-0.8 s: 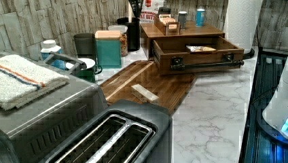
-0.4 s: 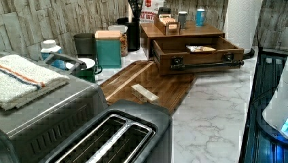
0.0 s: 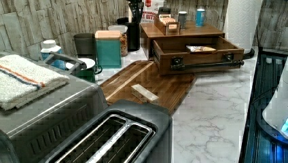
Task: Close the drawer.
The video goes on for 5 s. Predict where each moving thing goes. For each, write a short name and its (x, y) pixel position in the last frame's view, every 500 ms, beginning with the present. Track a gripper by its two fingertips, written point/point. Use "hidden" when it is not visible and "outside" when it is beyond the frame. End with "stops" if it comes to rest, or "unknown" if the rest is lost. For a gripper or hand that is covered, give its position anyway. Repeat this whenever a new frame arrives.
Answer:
black robot gripper: (136, 23)/(135, 21) (136, 44)/(136, 42) (137, 65)/(136, 63) (140, 84)/(140, 80) (149, 78)/(149, 75) (157, 72)/(157, 69) (171, 79)/(171, 76) (188, 79)/(187, 77) (202, 74)/(201, 71) (203, 72)/(202, 69) (201, 68)/(199, 65)

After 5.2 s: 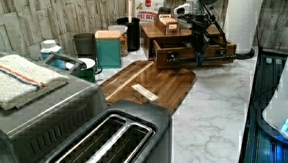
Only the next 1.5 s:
wooden drawer with black handle: (189, 49) (184, 44) (181, 41) (181, 41)
black robot gripper: (199, 66)/(198, 63) (192, 60)/(191, 57) (186, 54)/(185, 52) (186, 54)/(185, 52)

